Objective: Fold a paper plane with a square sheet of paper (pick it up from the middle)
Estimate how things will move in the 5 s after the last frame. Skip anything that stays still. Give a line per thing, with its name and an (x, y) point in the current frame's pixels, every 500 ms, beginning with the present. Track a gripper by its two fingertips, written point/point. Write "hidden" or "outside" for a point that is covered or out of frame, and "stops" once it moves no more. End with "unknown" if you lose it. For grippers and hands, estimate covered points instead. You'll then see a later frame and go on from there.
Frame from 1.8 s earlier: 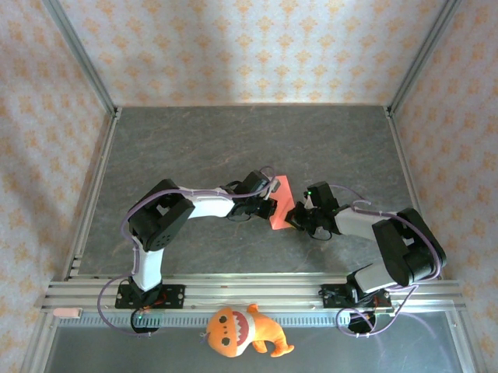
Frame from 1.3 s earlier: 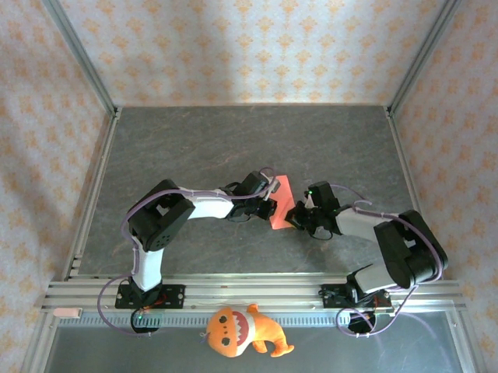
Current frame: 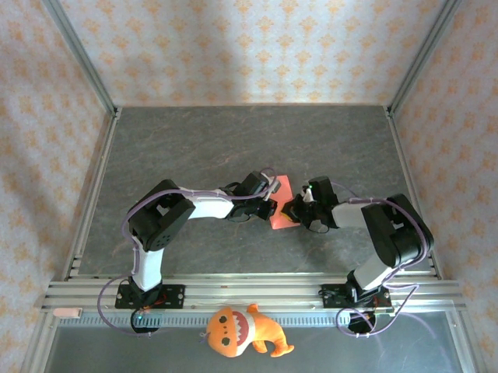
robot's left gripper: (274, 208)/(274, 208) (273, 208)/(274, 209) (274, 209)/(274, 209) (274, 208)/(274, 208) (274, 209)/(274, 209) (274, 209)/(274, 209) (274, 208)/(274, 209) (259, 203)/(268, 206) (277, 211)/(278, 211) (284, 217)/(284, 217) (280, 219)/(280, 219)
robot's right gripper: (281, 212)/(281, 212) (285, 206)/(285, 206) (287, 200)/(287, 200) (290, 200)/(290, 200) (294, 198)/(294, 198) (286, 199)/(286, 199) (284, 208)/(284, 208) stops

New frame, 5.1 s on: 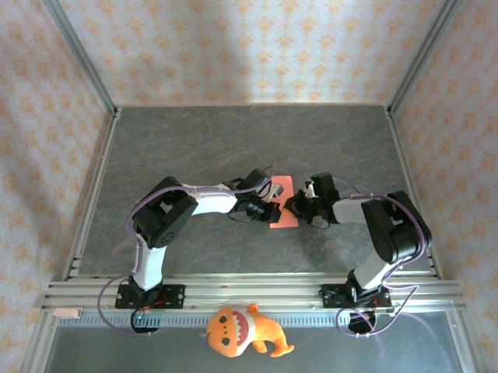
robot's left gripper: (279, 219)/(279, 219) (281, 218)/(281, 218) (283, 220)/(283, 220) (278, 221)/(278, 221) (274, 222)/(274, 222) (266, 227)/(266, 227) (275, 218)/(275, 218) (280, 216)/(280, 216) (275, 220)/(275, 220) stops

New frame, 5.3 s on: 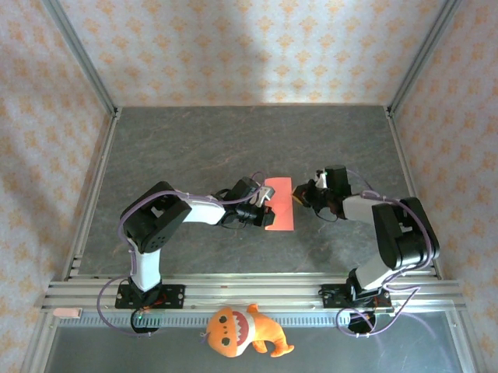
robot's left gripper: (274, 221)/(274, 221) (272, 221)/(272, 221) (281, 208)/(281, 208) (275, 215)/(275, 215) (272, 217)/(272, 217) (275, 223)/(275, 223) (269, 228)/(269, 228) (261, 234)/(262, 234) (276, 204)/(276, 204) (277, 206)/(277, 206) (272, 211)/(273, 211)
robot's right gripper: (292, 195)/(292, 195) (281, 206)/(281, 206) (281, 206)/(281, 206) (281, 206)/(281, 206) (281, 206)/(281, 206) (281, 206)/(281, 206) (281, 207)/(282, 207) (282, 206)/(282, 207) (282, 201)/(283, 201) (293, 208)/(295, 210) (286, 219)/(293, 225)

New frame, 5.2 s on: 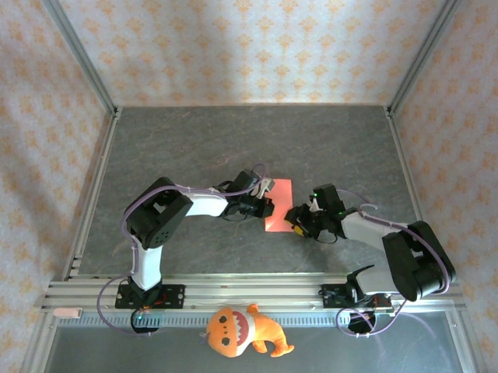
coral pink folded paper: (279, 206) (277, 204) (276, 201) (277, 203) (278, 205) (278, 206) (283, 196) (300, 181) (295, 197) (272, 203) (262, 204)
robot's left gripper: (273, 211)/(273, 211) (272, 211)/(273, 211) (272, 211)/(273, 211) (273, 211)/(273, 211) (273, 212)/(273, 212) (273, 213)/(273, 213) (269, 213)/(270, 213) (224, 184)/(227, 183) (199, 184)/(203, 182) (191, 187)/(195, 185) (195, 192)/(199, 189)
robot's right gripper: (285, 221)/(292, 227) (281, 215)/(288, 223) (280, 201)/(286, 209) (282, 205)/(288, 213) (284, 201)/(288, 206) (285, 203)/(286, 205) (288, 197)/(288, 197) (303, 172)/(304, 172) (294, 189)/(295, 189) (256, 203)/(261, 202) (247, 191)/(257, 192)

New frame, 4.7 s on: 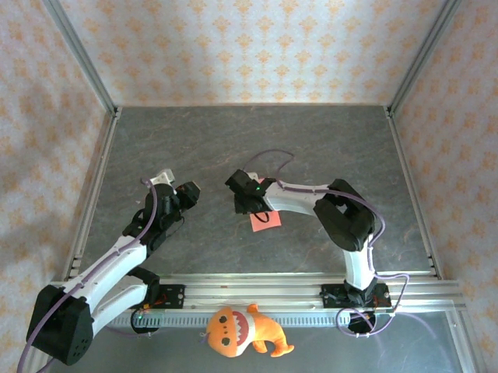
robot's left gripper: (191, 188)/(195, 185) (204, 195)/(208, 192) (220, 198)/(224, 195) (239, 204)/(244, 200) (246, 208)/(251, 204) (250, 209)/(256, 205) (254, 210)/(257, 208) (255, 210)/(255, 210) (256, 206)/(256, 206) stops
robot's right gripper: (241, 206)/(253, 204) (269, 189)/(272, 190) (267, 207)/(267, 207) (268, 210)/(269, 210) (269, 210)/(269, 210) (269, 210)/(269, 210) (270, 210)/(270, 210) (272, 209)/(276, 211) (267, 220)/(276, 217) (262, 231)/(273, 222) (258, 230)/(268, 220)

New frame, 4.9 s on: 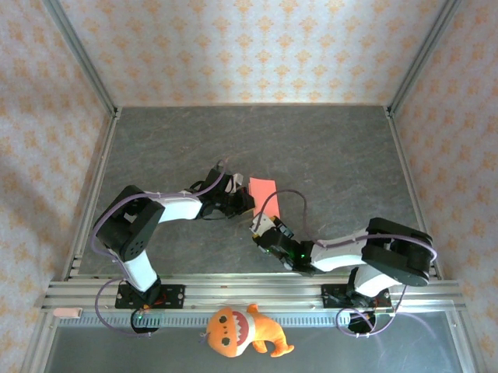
coral pink folded paper: (265, 204) (265, 204) (265, 204) (261, 203) (254, 207) (253, 212) stops
robot's left gripper: (256, 206)/(256, 206) (256, 206)/(256, 206) (256, 206)/(256, 206) (242, 204)/(251, 198) (228, 189)/(234, 185) (249, 184)/(249, 184) (252, 199)/(252, 199) stops
robot's right gripper: (258, 231)/(269, 220) (260, 225)/(265, 220) (263, 223)/(264, 222) (258, 224)/(258, 224) (247, 224)/(247, 224) (249, 230)/(249, 230) (250, 230)/(250, 230) (257, 226)/(257, 226) stops

